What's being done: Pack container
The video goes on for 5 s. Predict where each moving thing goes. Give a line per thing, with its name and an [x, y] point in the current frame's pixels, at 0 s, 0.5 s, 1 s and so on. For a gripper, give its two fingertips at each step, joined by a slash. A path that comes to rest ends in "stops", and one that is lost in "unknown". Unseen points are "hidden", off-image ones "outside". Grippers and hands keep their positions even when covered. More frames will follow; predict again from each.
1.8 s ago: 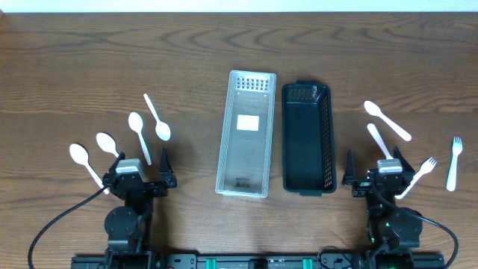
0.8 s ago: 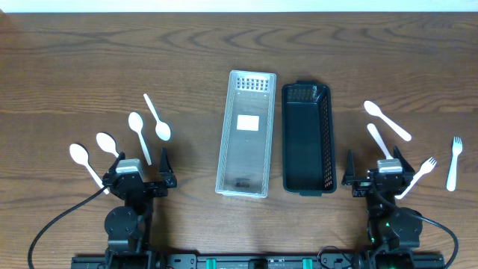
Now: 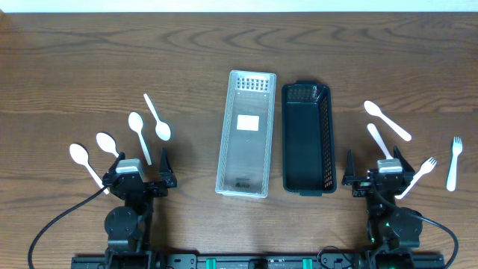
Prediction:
robot's left gripper: [124, 153]/[164, 150] [124, 153]/[164, 150] [124, 153]/[164, 150] [124, 153]/[164, 150] [124, 153]/[164, 150] [128, 158]/[166, 154] [122, 140]/[162, 135] [134, 140]/[173, 137] [137, 142]/[176, 140] [137, 143]/[176, 140] [137, 140]/[170, 138]
robot's right gripper: [350, 151]/[393, 148] [350, 151]/[393, 148] [350, 151]/[393, 148] [350, 151]/[393, 148] [350, 151]/[392, 148] [347, 152]/[386, 151] [349, 154]/[389, 153] [345, 147]/[385, 147] [345, 149]/[385, 150] [346, 150]/[385, 150] [352, 138]/[392, 142]

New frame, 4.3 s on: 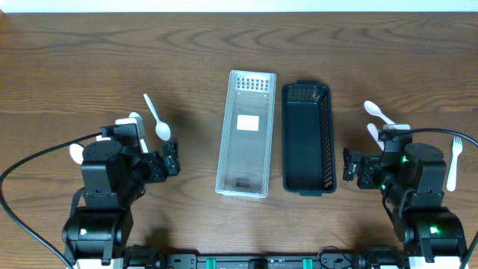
clear plastic basket: [246, 134] [246, 134] [246, 134] [246, 134] [246, 134] [246, 134] [245, 134] [240, 135] [238, 135] [235, 135] [231, 135]
black plastic basket: [308, 138] [308, 138] [308, 138] [308, 138] [308, 138] [306, 138] [300, 139] [288, 140] [287, 140] [283, 141] [280, 141]
robot's left gripper: [137, 143]/[176, 140] [137, 143]/[176, 140] [137, 130]/[161, 128] [148, 123]/[148, 123] [151, 129]/[152, 129] [168, 133]/[169, 133] [173, 138]/[174, 138] stops
robot's right gripper: [345, 149]/[385, 150] [348, 152]/[388, 155] [362, 121]/[394, 125] [371, 125]/[373, 125] [371, 127]/[371, 127] [349, 132]/[349, 132] [320, 125]/[320, 125] [309, 123]/[309, 123] [313, 136]/[313, 136] [313, 162]/[313, 162] [304, 161]/[304, 161]

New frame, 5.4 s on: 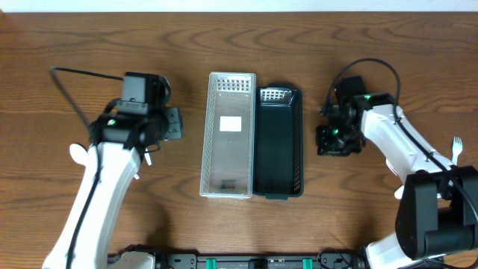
white plastic fork: [385, 149] [385, 149] [385, 149] [385, 149] [385, 149] [382, 150] [379, 152] [379, 151] [367, 139] [303, 99] [280, 130]
robot's left gripper: [169, 120]/[171, 119] [144, 121]/[174, 119] stops
robot's right gripper: [320, 152]/[325, 153] [369, 97]/[408, 107] [389, 134]/[427, 141] [374, 151]/[407, 150] [366, 155]/[398, 151] [367, 154]/[390, 153] [373, 153]/[383, 152] [377, 150]/[380, 150] [365, 143]/[368, 143] [300, 100]/[303, 101] [270, 133]/[278, 133]

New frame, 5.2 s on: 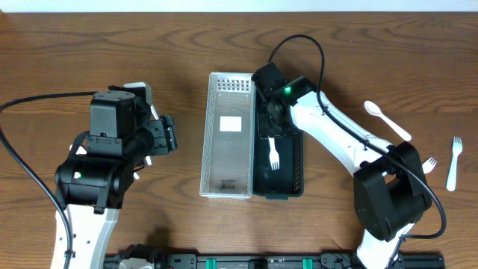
white plastic spoon: [387, 120] [387, 120] [387, 120] [387, 120] [387, 120] [387, 120] [388, 120] [379, 118] [353, 92] [306, 108] [279, 141]
robot's left gripper: [141, 124]/[172, 122] [141, 124]/[172, 122] [141, 124]/[172, 122] [141, 124]/[172, 122] [141, 124]/[172, 122] [141, 127]/[172, 125] [141, 127]/[172, 125] [141, 127]/[172, 125] [138, 127]/[170, 124] [96, 136]/[125, 123] [96, 135]/[125, 122]
robot's right gripper: [265, 133]/[282, 132] [323, 67]/[363, 55] [378, 96]/[405, 79] [368, 120]/[388, 108] [368, 121]/[388, 110] [371, 122]/[393, 112] [380, 120]/[390, 117] [380, 118]/[382, 117] [367, 79]/[370, 79] [303, 93]/[306, 93] [277, 143]/[280, 143]

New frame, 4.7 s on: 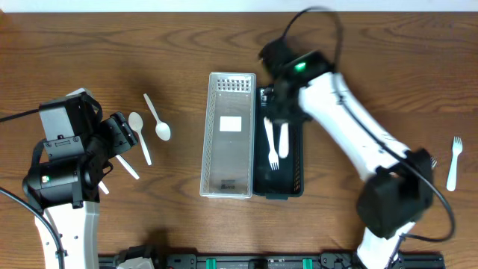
white plastic spoon: [285, 129] [276, 149] stops
white plastic fork: [416, 178] [416, 178] [416, 178] [416, 178] [416, 178] [416, 178] [416, 178] [414, 177] [410, 177] [385, 141] [317, 131]
robot's right gripper: [284, 117]/[287, 117] [267, 140]/[288, 141] [332, 82]/[364, 101] [406, 111]/[431, 142] [417, 147]/[440, 177] [412, 152]/[437, 179] [411, 151]/[437, 176] [418, 156]/[430, 168] [421, 159]/[427, 165] [402, 135]/[409, 140] [310, 98]/[318, 99]

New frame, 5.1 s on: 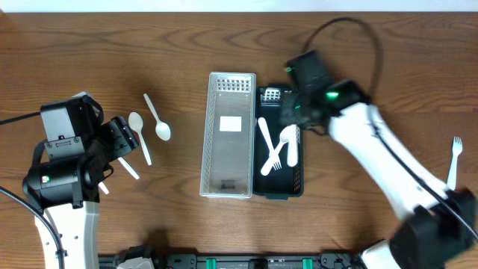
white plastic fork: [293, 137] [281, 158] [287, 165] stops
white plastic fork: [454, 164] [454, 164] [454, 164] [454, 164] [454, 164] [454, 164] [453, 163] [453, 163] [448, 159] stops
robot's right gripper: [291, 110]/[299, 111] [277, 117]/[295, 117] [440, 81]/[467, 105] [451, 127]/outside [445, 127]/[477, 146] [445, 134]/[475, 154] [440, 136]/[467, 154] [446, 141]/[460, 151] [448, 144]/[457, 150] [449, 145]/[456, 149] [446, 145]/[453, 150]

